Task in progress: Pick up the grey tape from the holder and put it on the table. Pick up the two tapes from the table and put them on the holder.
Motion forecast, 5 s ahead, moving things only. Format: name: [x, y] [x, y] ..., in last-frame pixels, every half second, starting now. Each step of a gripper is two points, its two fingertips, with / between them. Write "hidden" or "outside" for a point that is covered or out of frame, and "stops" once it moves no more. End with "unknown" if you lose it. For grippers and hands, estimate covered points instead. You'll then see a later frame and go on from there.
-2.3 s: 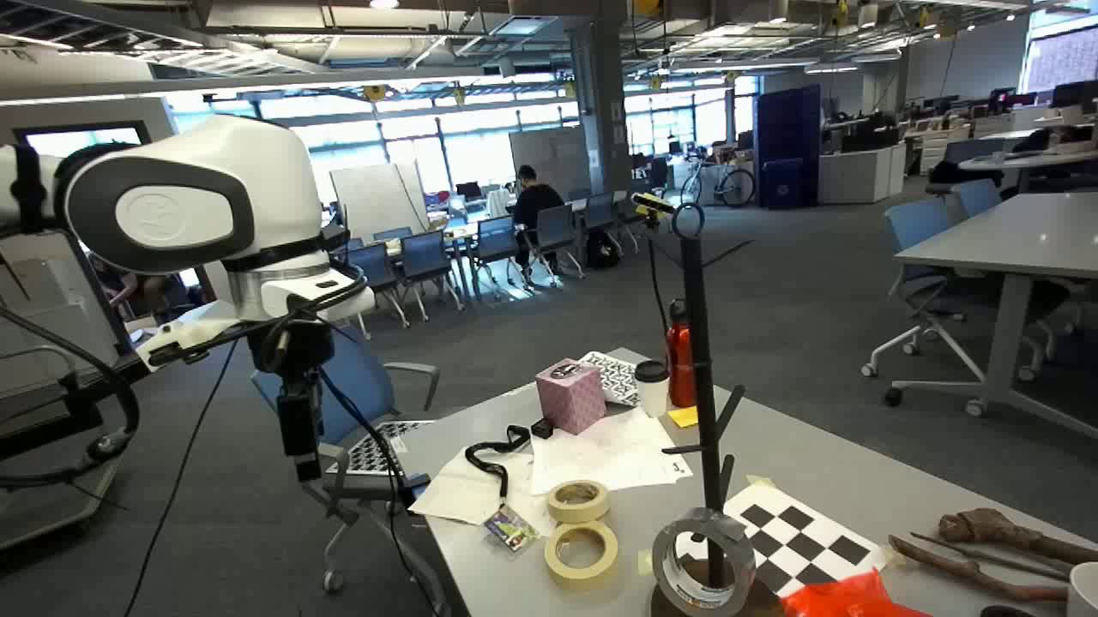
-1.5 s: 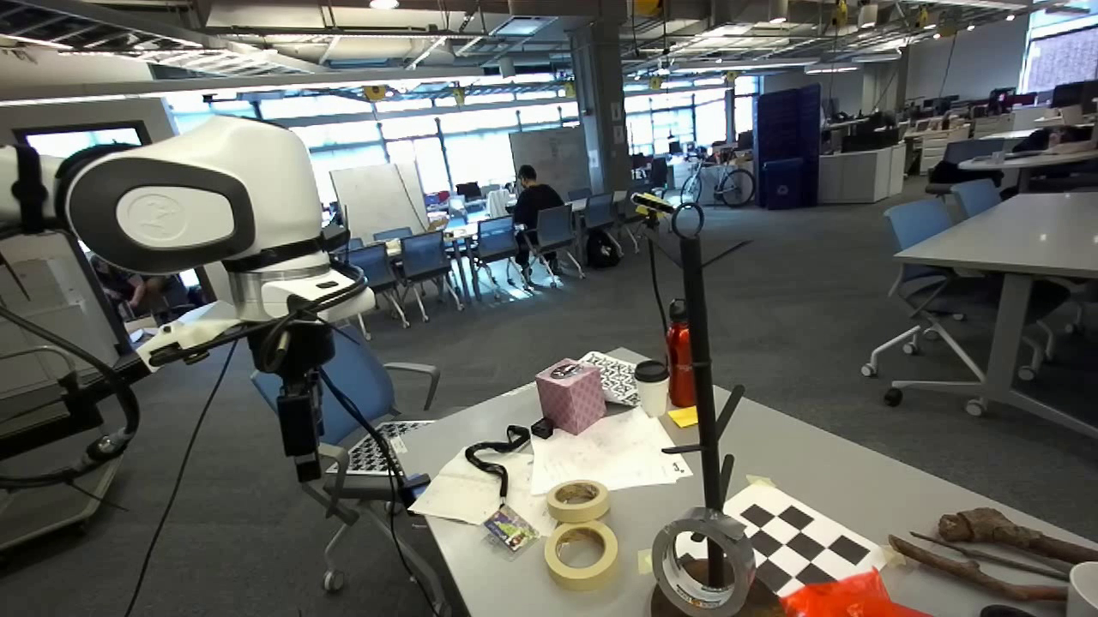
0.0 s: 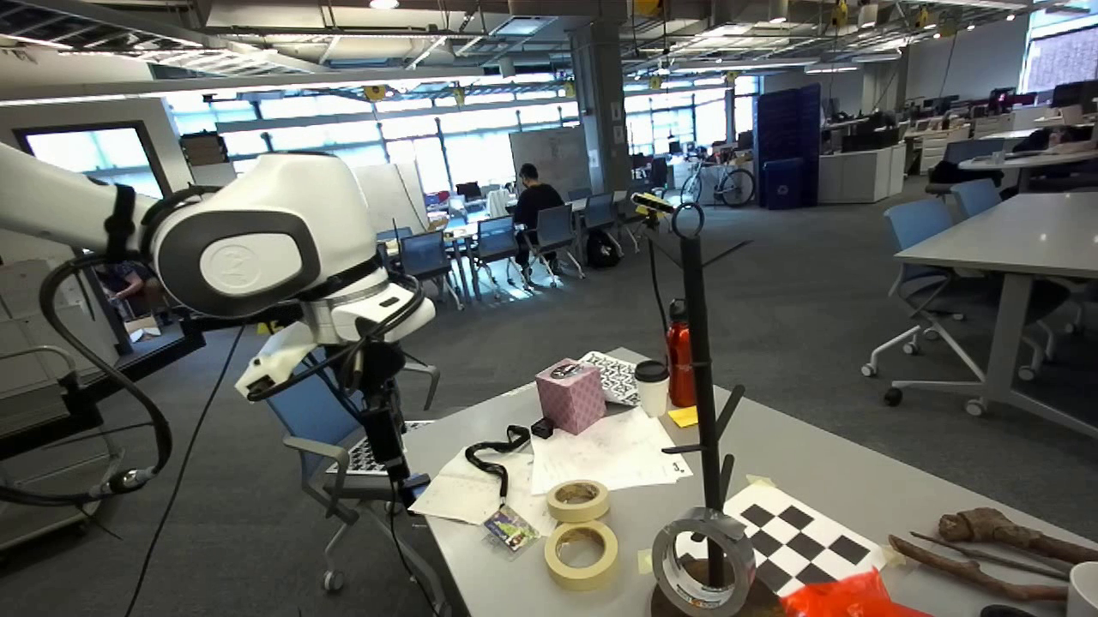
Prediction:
gripper: [399, 475]/[397, 435] [464, 492]/[461, 451] [477, 494]/[474, 453] [485, 502]/[481, 459] [519, 535]/[508, 487] [527, 543]/[514, 493] [538, 549]/[521, 500] [586, 536]/[553, 493] [625, 550]/[582, 507] [657, 556]/[611, 512] [668, 566]/[623, 520]

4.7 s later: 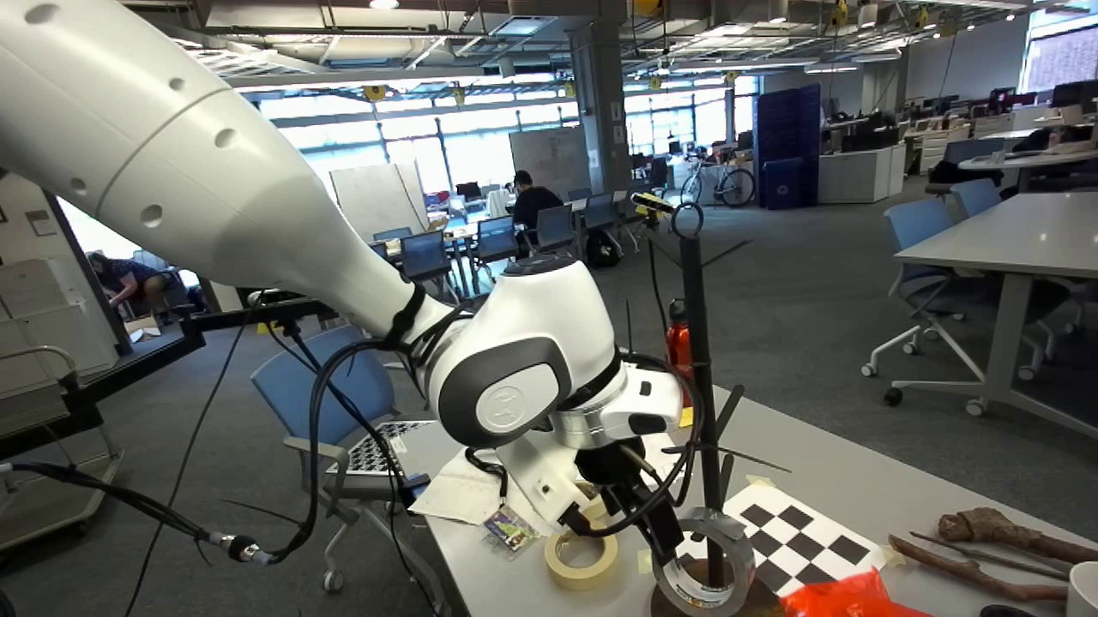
gripper: [664, 559]/[618, 514] [670, 567]/[623, 521] [674, 561]/[627, 516] [676, 560]/[629, 515] [672, 566]/[626, 520] [669, 557]/[624, 513] [670, 552]/[625, 509] [676, 550]/[633, 508] [668, 550]/[649, 529] [668, 544]/[658, 531] [676, 553]/[666, 539]

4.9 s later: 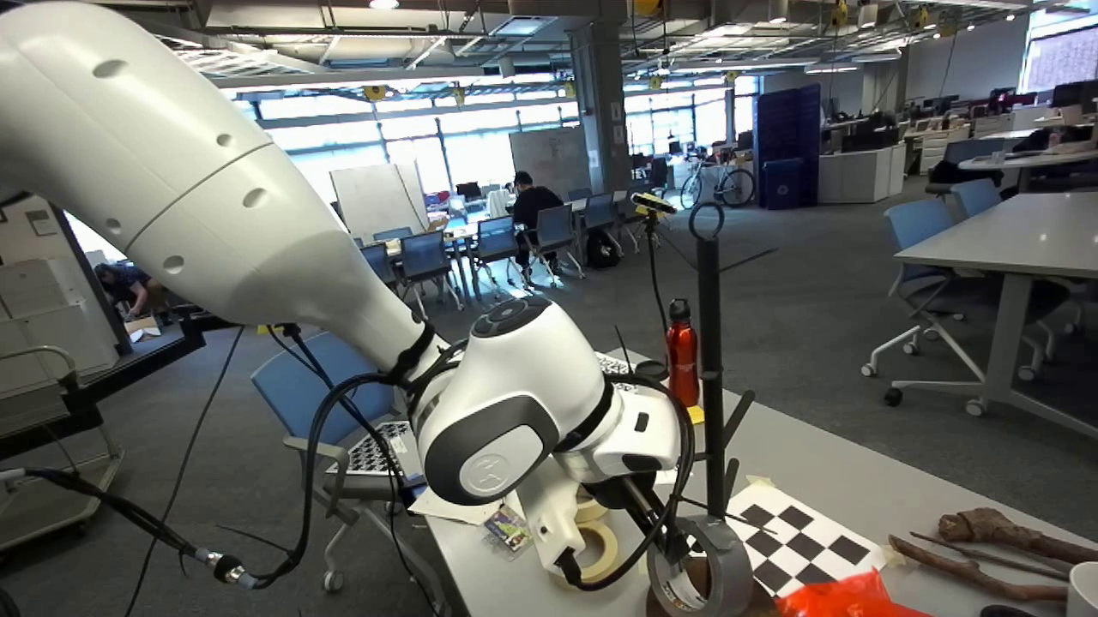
grey duct tape roll: [700, 569] [700, 570] [698, 569] [695, 568] [694, 566] [690, 564] [688, 561] [683, 556] [677, 549] [677, 544] [678, 539]
gripper: [674, 551]/[664, 538] [677, 555]/[667, 541] [675, 551]/[665, 537] [673, 545]/[663, 532] [672, 545]/[662, 531] [669, 544]/[659, 530] [670, 540]/[660, 527] [668, 537]/[658, 524] [658, 529]/[648, 517] [659, 523]/[649, 511] [663, 517]/[653, 505]

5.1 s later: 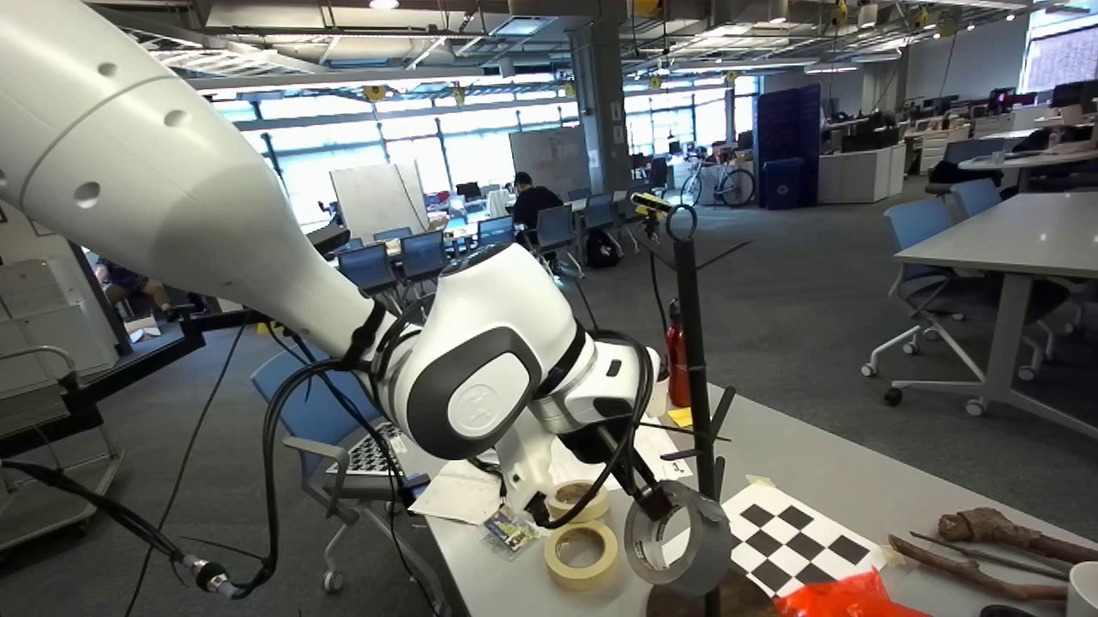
grey duct tape roll: [678, 538] [663, 543] [643, 557] [619, 580] [599, 601] [590, 613] [585, 615] [585, 615] [589, 615] [595, 615] [600, 614]
gripper: [662, 516]/[653, 503] [650, 519]/[641, 506] [630, 536]/[622, 523] [604, 560]/[598, 546] [585, 582]/[580, 567] [577, 597]/[571, 582] [566, 602]/[560, 588] [568, 603]/[562, 590] [572, 612]/[566, 598] outside/[565, 600] outside/[567, 572]

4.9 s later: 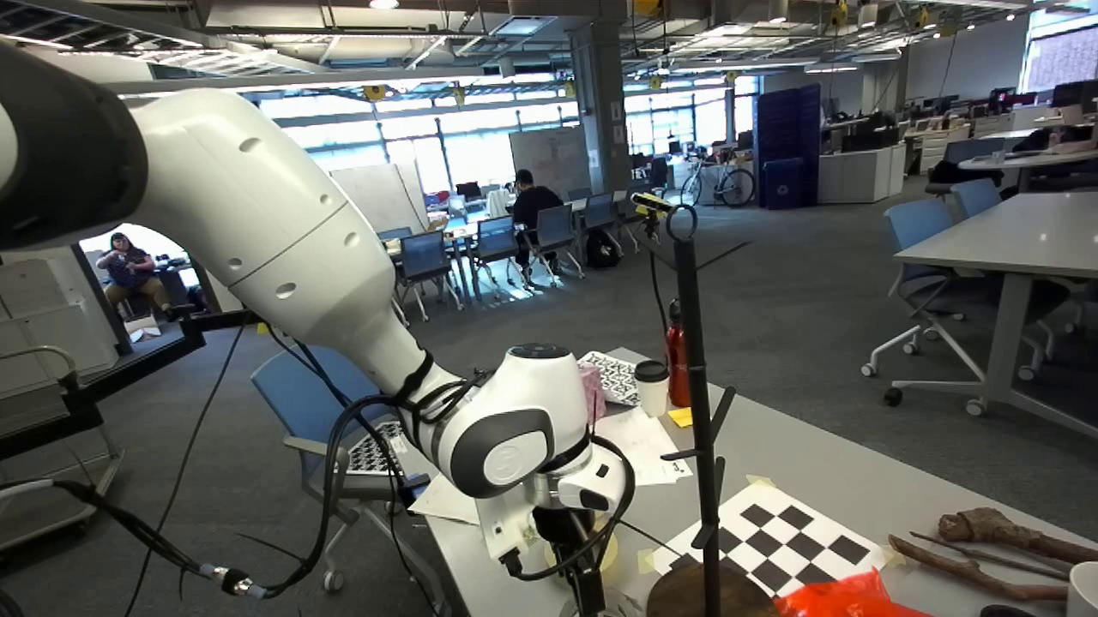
gripper: outside/[566, 577] [599, 592]/[573, 547] [601, 566]/[569, 533] [610, 563]/[576, 532] [611, 565]/[575, 535] [613, 560]/[575, 537] [623, 569]/[583, 546] [614, 573]/[592, 559] [609, 568]/[598, 561] [601, 569]/[590, 562] [592, 562]/[581, 555]

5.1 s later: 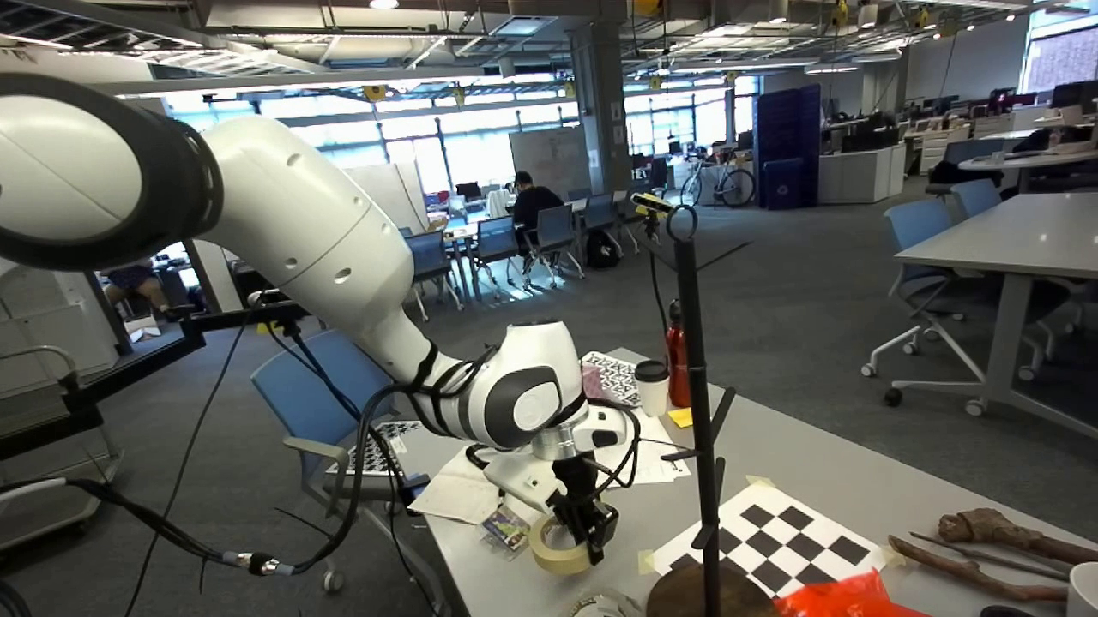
beige masking tape roll: [564, 542] [576, 543] [569, 553] [547, 562] [521, 562] [515, 564] [528, 576] [554, 594] [572, 583] [589, 570] [604, 559]
gripper: [597, 560]/[586, 553] [612, 558]/[601, 552] [603, 571]/[592, 564] [582, 578]/[572, 570] [557, 586]/[546, 576] [550, 588]/[539, 577] [561, 604]/[551, 592] outside outside/[590, 607] [612, 614]/[604, 589] outside/[611, 592]

